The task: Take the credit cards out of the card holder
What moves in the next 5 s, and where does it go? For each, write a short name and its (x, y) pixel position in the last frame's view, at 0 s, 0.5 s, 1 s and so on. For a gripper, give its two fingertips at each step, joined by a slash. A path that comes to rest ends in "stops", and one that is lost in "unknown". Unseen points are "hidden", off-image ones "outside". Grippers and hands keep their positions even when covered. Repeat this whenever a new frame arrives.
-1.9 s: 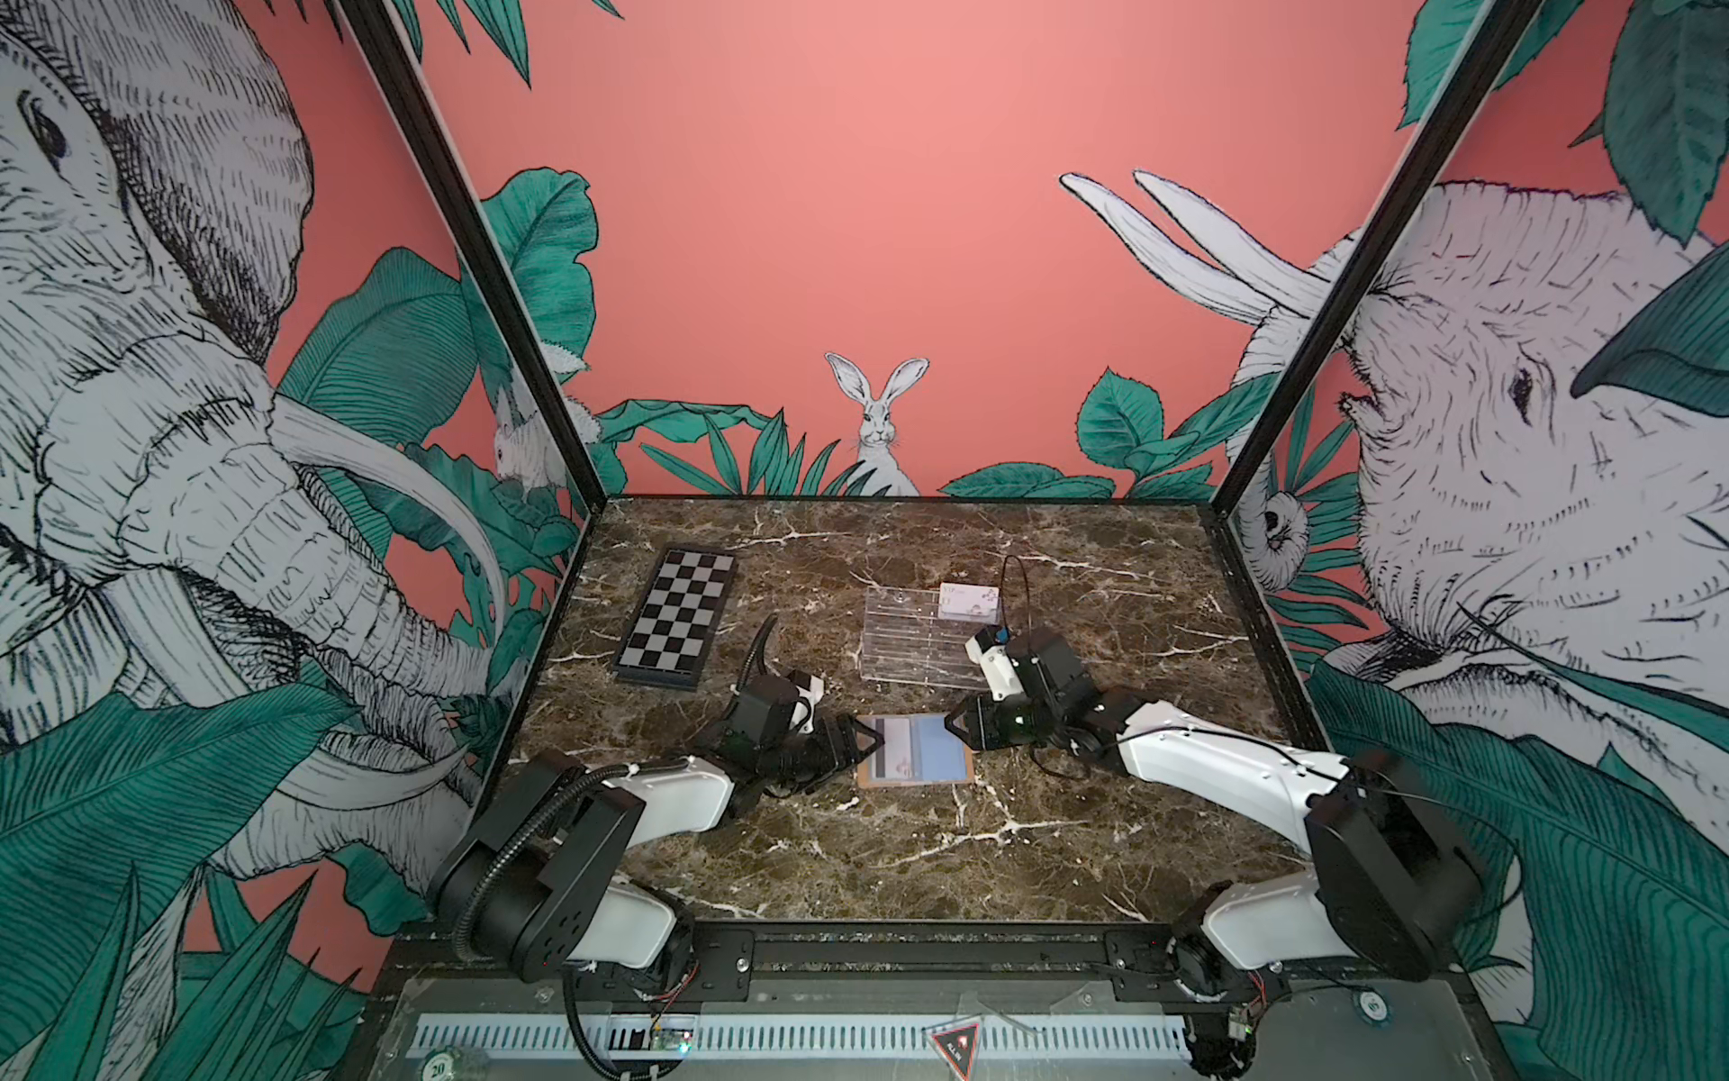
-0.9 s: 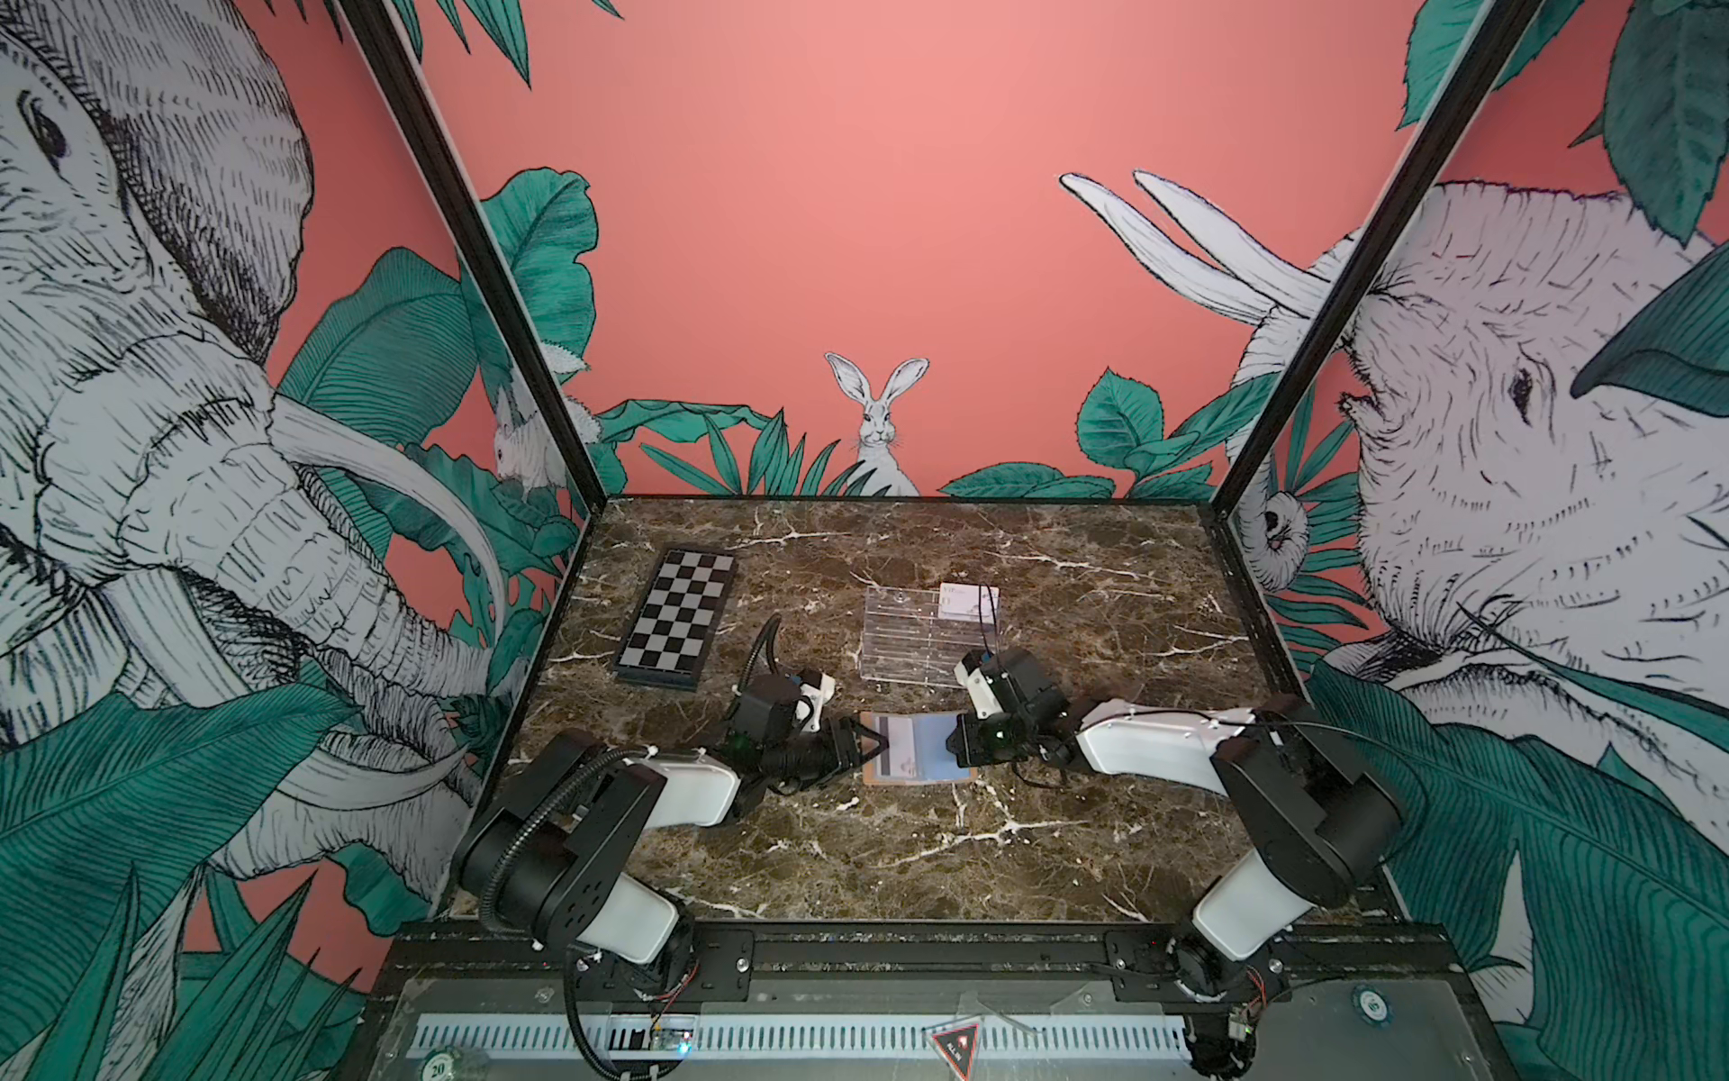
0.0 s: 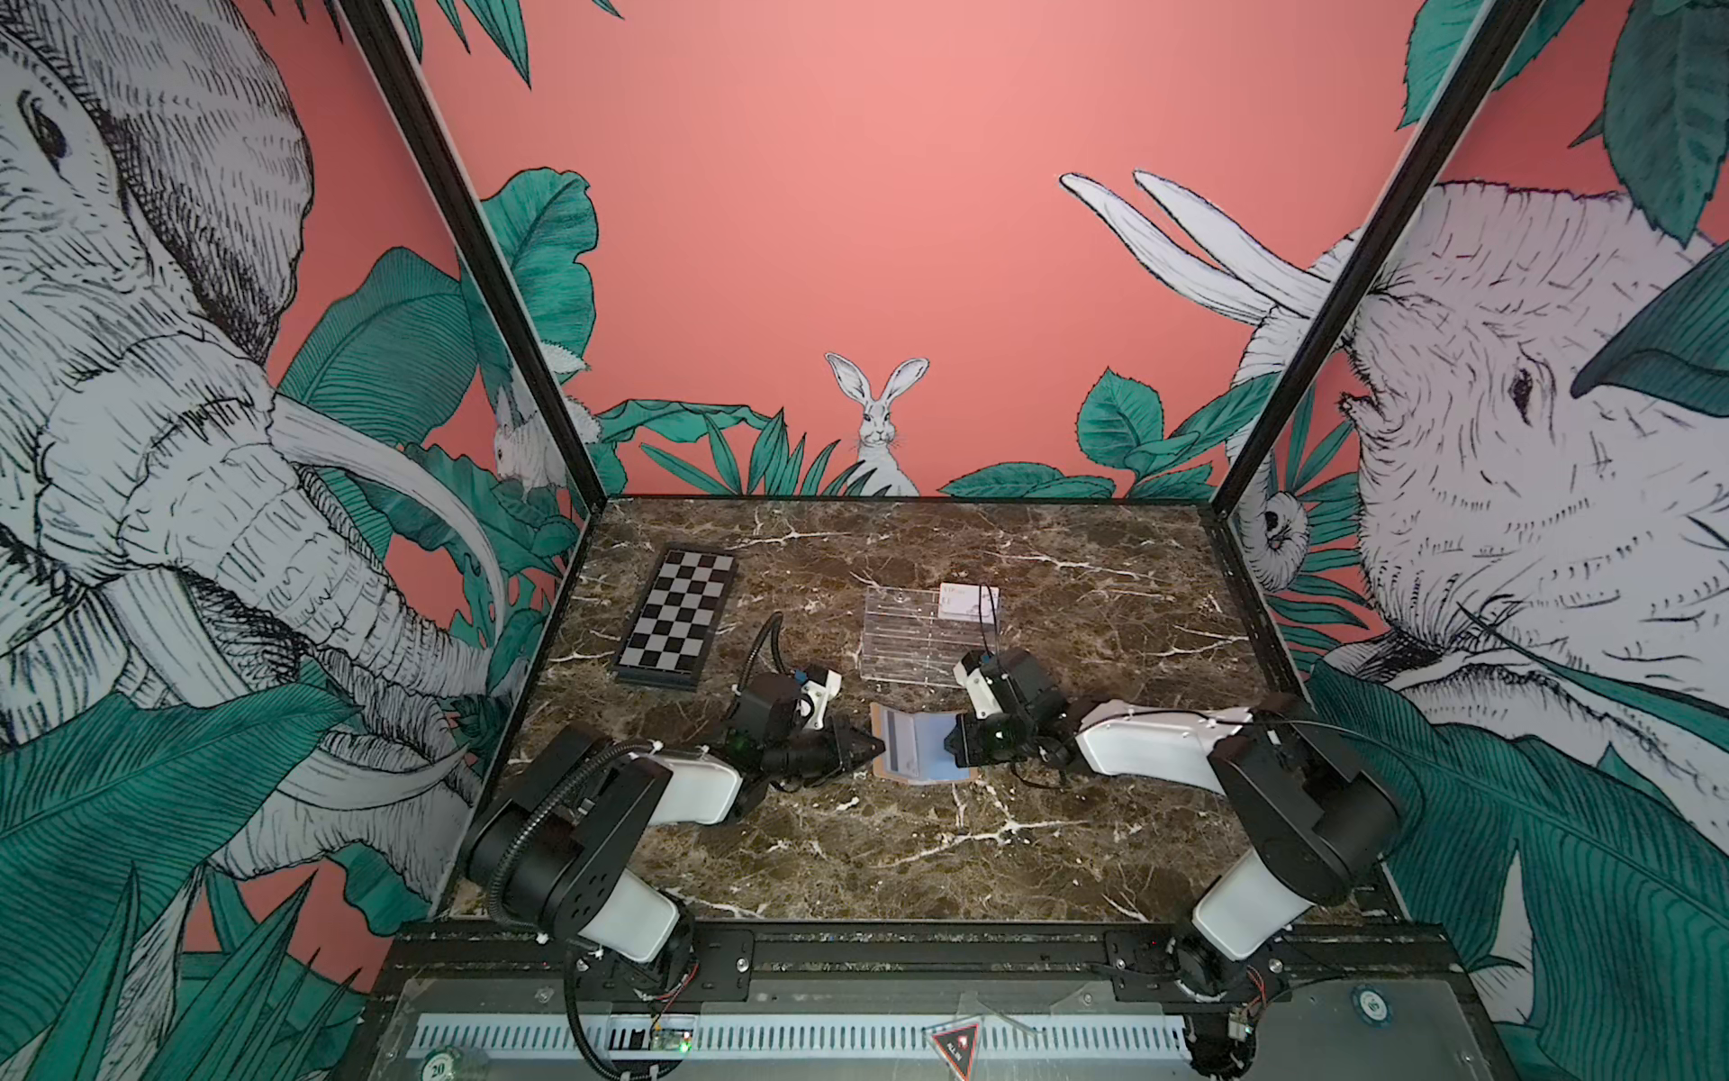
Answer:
robot's right gripper: (945, 746)/(946, 746) (916, 730)/(961, 727) (889, 720)/(942, 714) (885, 723)/(938, 717) stops

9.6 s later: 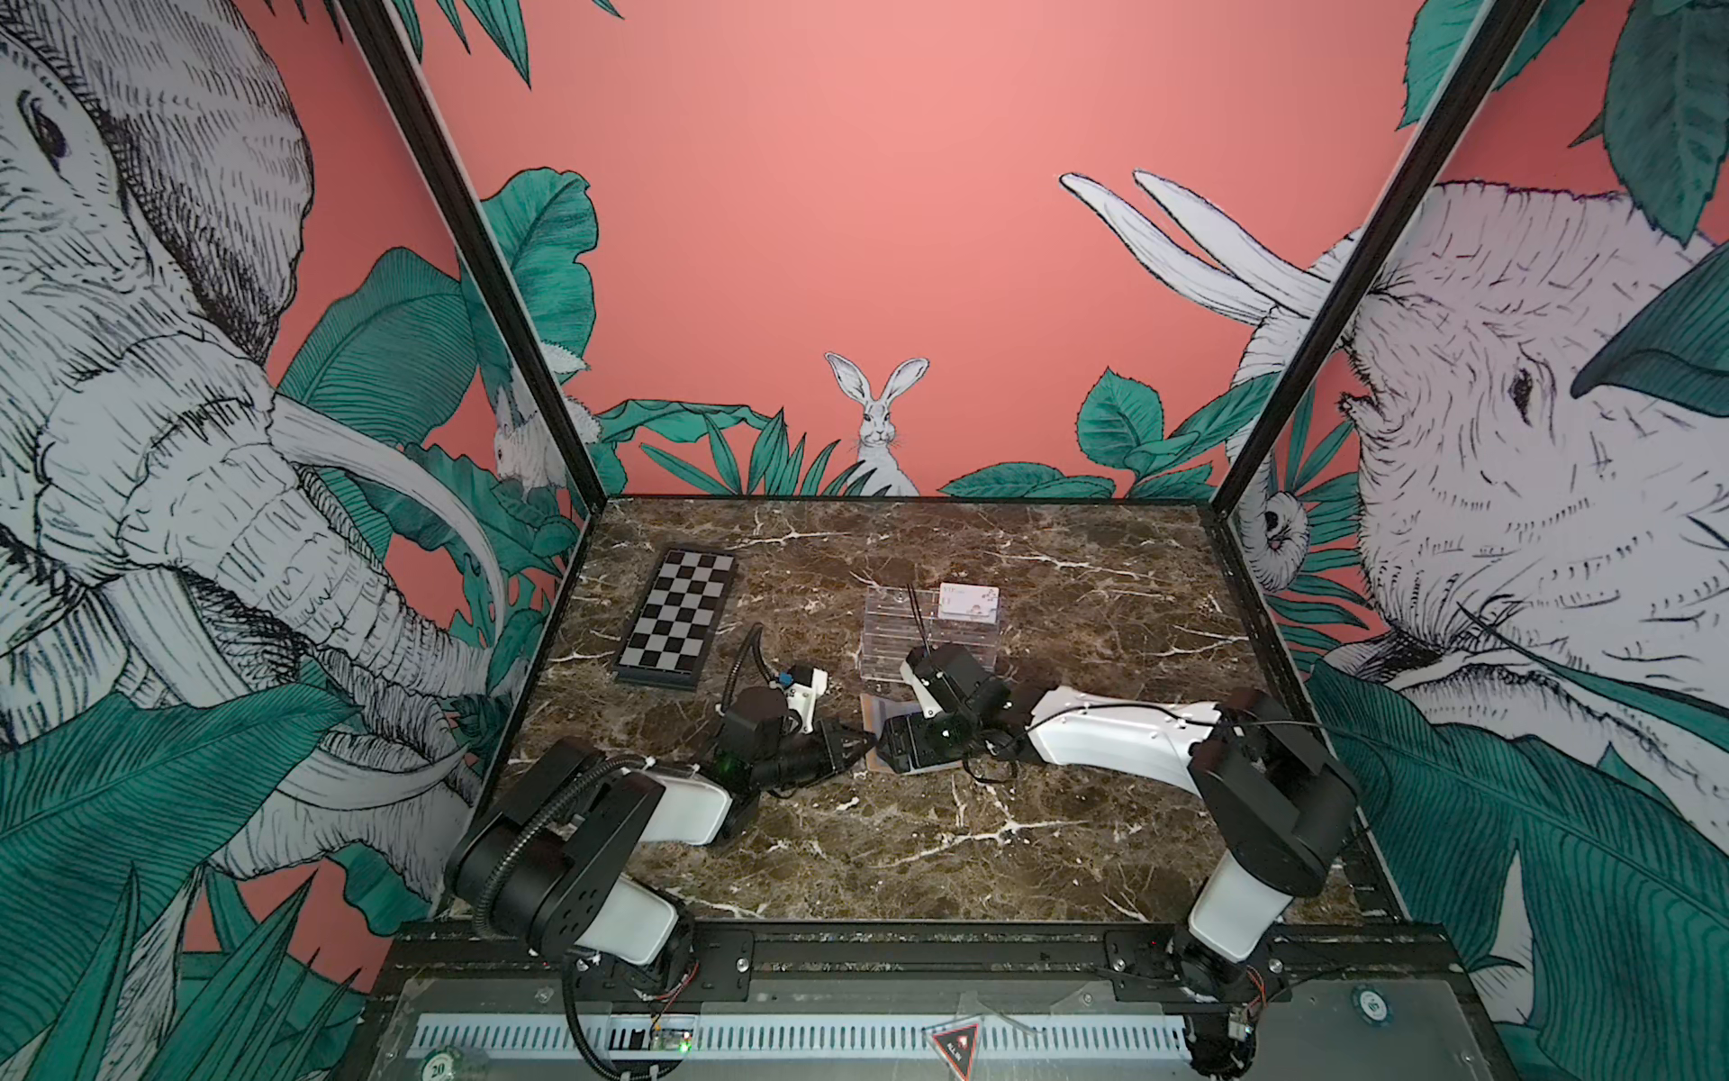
pale pink credit card: (897, 738) (900, 738) (900, 738) (900, 738) (902, 738) (903, 738) (917, 742) (939, 750) stops
robot's left gripper: (876, 741)/(877, 741) (877, 742)/(877, 742) (879, 741)/(879, 741) (880, 741)/(880, 741) (879, 742)/(879, 742) (879, 744)/(879, 744) (881, 746)/(881, 746) (882, 755)/(895, 752) (855, 707)/(890, 703) (895, 721)/(920, 713) (906, 746)/(923, 739)
robot's right gripper: (881, 750)/(927, 742) (895, 745)/(943, 737) (886, 749)/(933, 746) (877, 749)/(922, 746) (884, 751)/(930, 748) (898, 746)/(945, 741) (927, 746)/(978, 743) (944, 736)/(995, 735) (952, 728)/(976, 730) (961, 738)/(968, 740) (960, 743)/(961, 743)

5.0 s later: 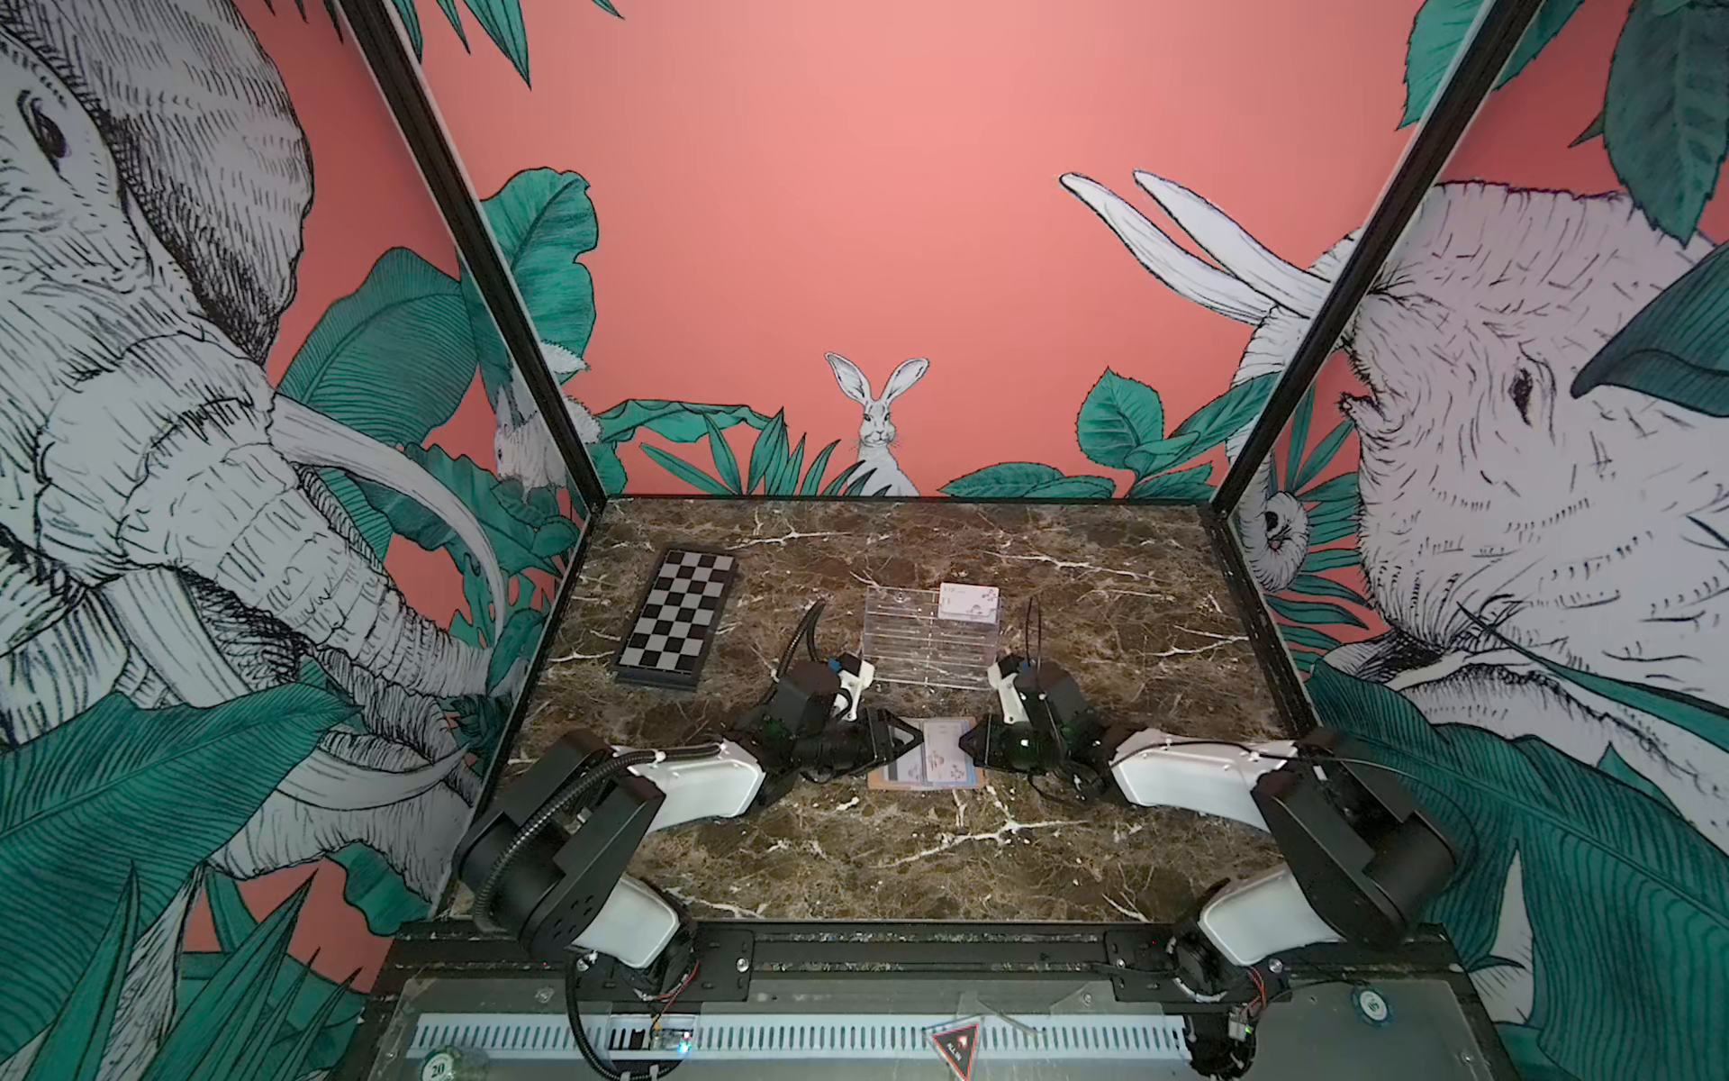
pale pink credit card: (943, 751) (943, 751) (943, 751) (941, 751) (935, 751) (930, 751) (929, 751) (924, 751) (920, 750) (914, 745) (907, 740)

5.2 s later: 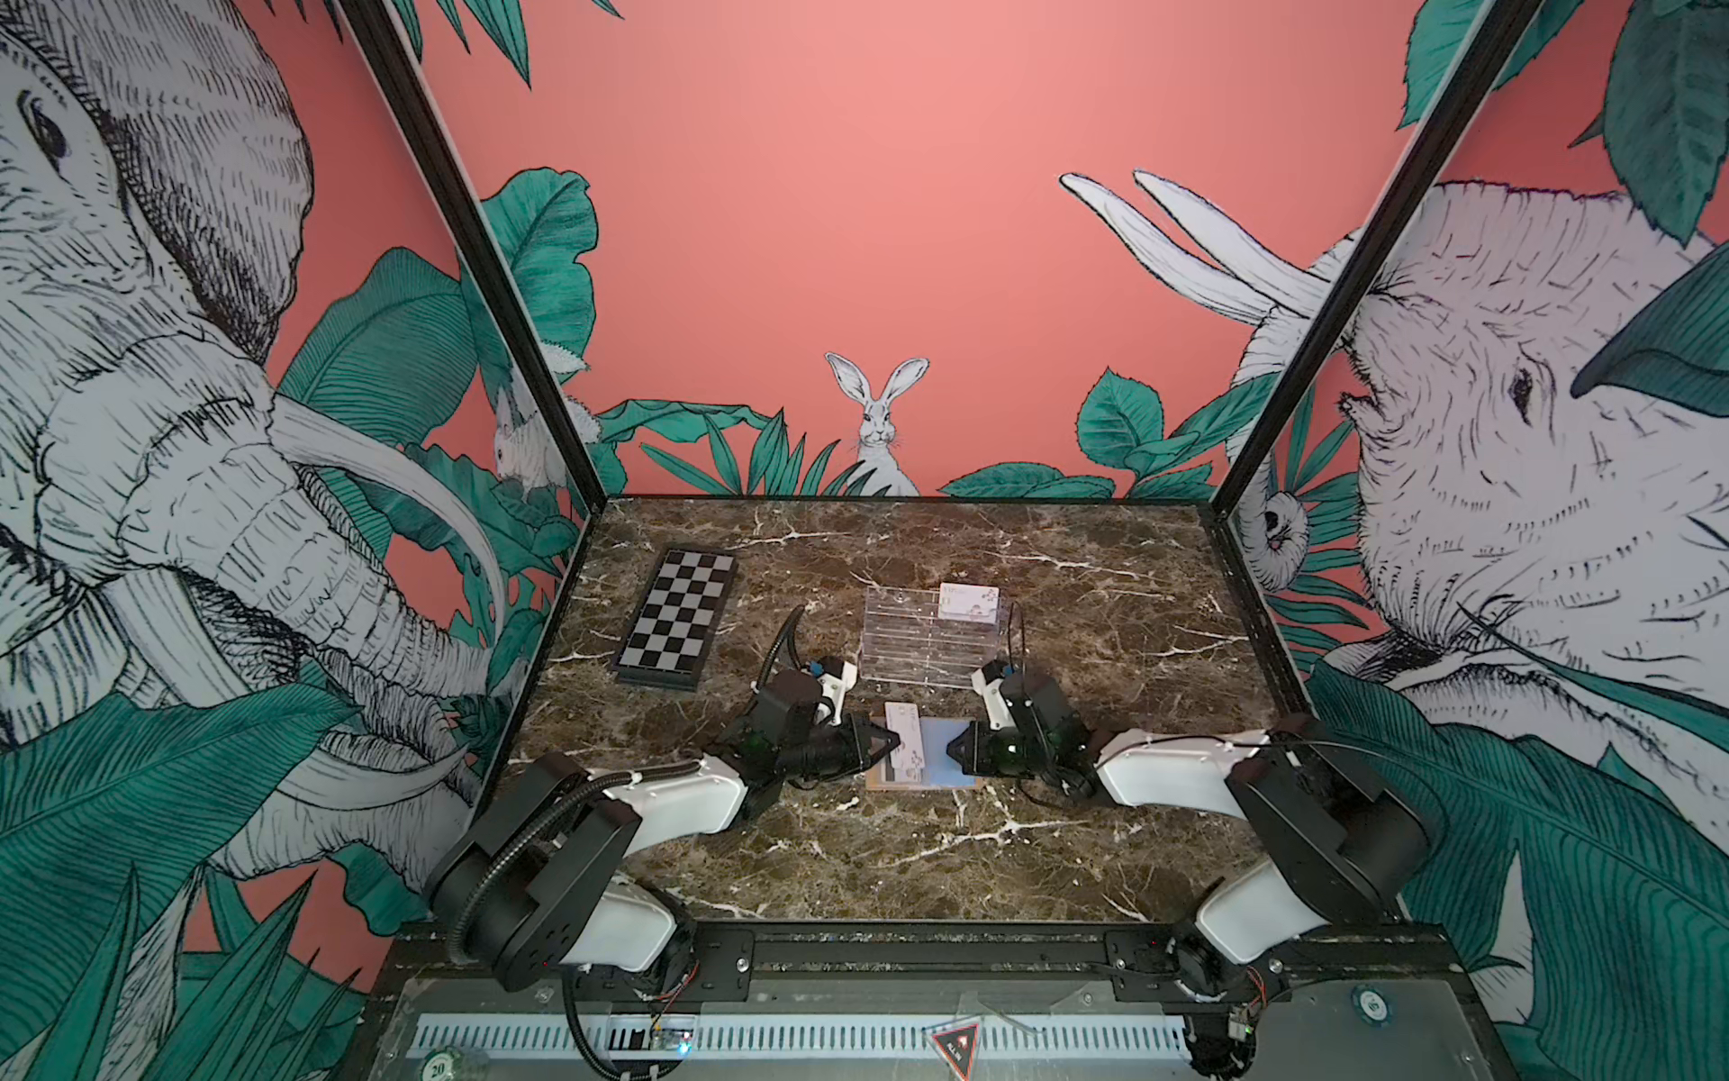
pale pink credit card: (905, 738) (929, 692) (958, 663) (964, 656) (971, 652) (977, 653) (979, 652) (981, 649) (988, 660) (996, 673) (1004, 675)
robot's left gripper: (899, 741)/(899, 741) (916, 699)/(916, 699) (952, 665)/(952, 665) (954, 665)/(954, 665) (961, 659)/(961, 659) (968, 662)/(968, 662) (971, 659)/(971, 659) (971, 658)/(972, 658) (944, 652)/(967, 656) (867, 627)/(918, 647) (828, 629)/(887, 660)
robot's right gripper: (946, 750)/(948, 750) (967, 684)/(1007, 685) (1016, 674)/(1049, 676) (1012, 677)/(1039, 665) (993, 653)/(1004, 650) (992, 646)/(997, 644) (992, 650)/(995, 649) (993, 652)/(993, 652) (1000, 669)/(1000, 669) (1007, 680)/(1007, 680) (1016, 682)/(1016, 682)

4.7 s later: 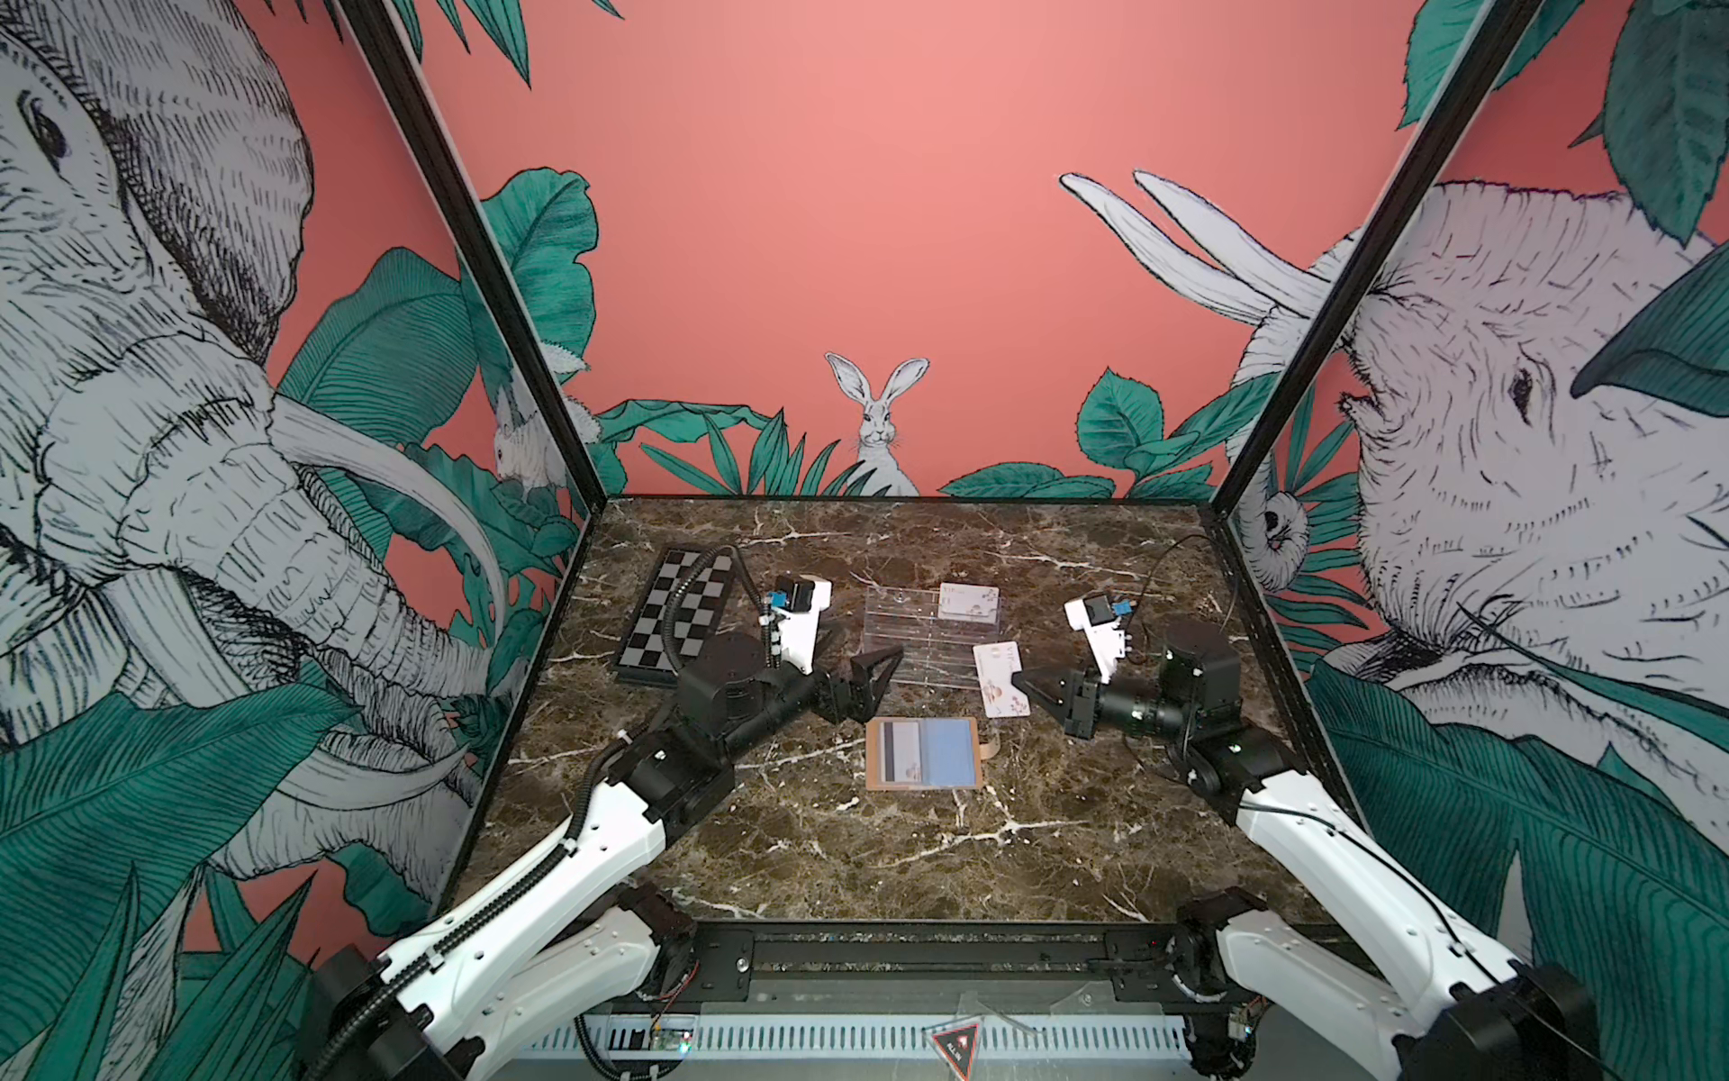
pale pink credit card: (1000, 678) (1008, 672) (1009, 659) (996, 637) (979, 607) (969, 591) stops
robot's left gripper: (843, 625)/(900, 650) (822, 631)/(881, 666) (804, 636)/(865, 677) (798, 640)/(860, 681) (798, 641)/(860, 681) (785, 640)/(850, 675) (789, 646)/(854, 680) stops
robot's right gripper: (1013, 680)/(1013, 680) (1019, 678)/(1020, 678) (1019, 664)/(1019, 663) (1001, 638)/(1001, 637) (990, 612)/(990, 612) (981, 582)/(981, 582) (977, 579)/(977, 578) (971, 583)/(971, 583) stops

